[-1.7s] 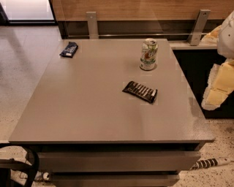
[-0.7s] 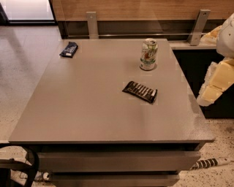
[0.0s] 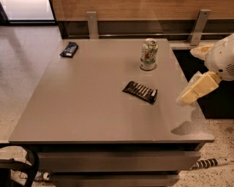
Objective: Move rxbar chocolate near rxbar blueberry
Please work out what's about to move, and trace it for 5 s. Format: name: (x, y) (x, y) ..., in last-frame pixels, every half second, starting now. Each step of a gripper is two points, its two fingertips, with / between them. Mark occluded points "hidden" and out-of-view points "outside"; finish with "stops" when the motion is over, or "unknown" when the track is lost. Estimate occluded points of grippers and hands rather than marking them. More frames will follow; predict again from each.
black chocolate rxbar: (140, 92) (140, 92) (140, 92) (140, 92) (140, 92) (140, 92) (140, 92) (139, 93) (136, 94) (136, 93) (140, 84)
robot gripper: (179, 103)/(191, 51) (165, 104)/(184, 61) (156, 104)/(179, 64) (151, 103)/(176, 65) (145, 104)/(170, 68) (139, 107)/(163, 75) (134, 109)/(157, 79) (132, 108)/(150, 83) (133, 104)/(144, 87) (135, 99)/(142, 87) (139, 90)/(146, 78)

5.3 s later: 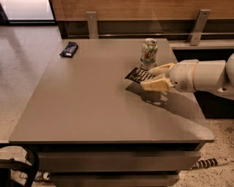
black chocolate rxbar: (143, 78) (138, 57) (129, 41) (118, 28) (106, 19) (103, 19) (95, 20) (84, 23) (74, 31) (74, 41) (78, 47)
robot gripper: (142, 84)/(149, 72) (138, 64)/(145, 50) (129, 48)/(135, 33) (117, 35)/(124, 20) (105, 26)/(113, 11) (103, 26)/(110, 11) (95, 26)/(102, 11) (85, 28)/(90, 14) (75, 35)/(80, 22) (75, 45)/(80, 33) (78, 51)/(83, 40)

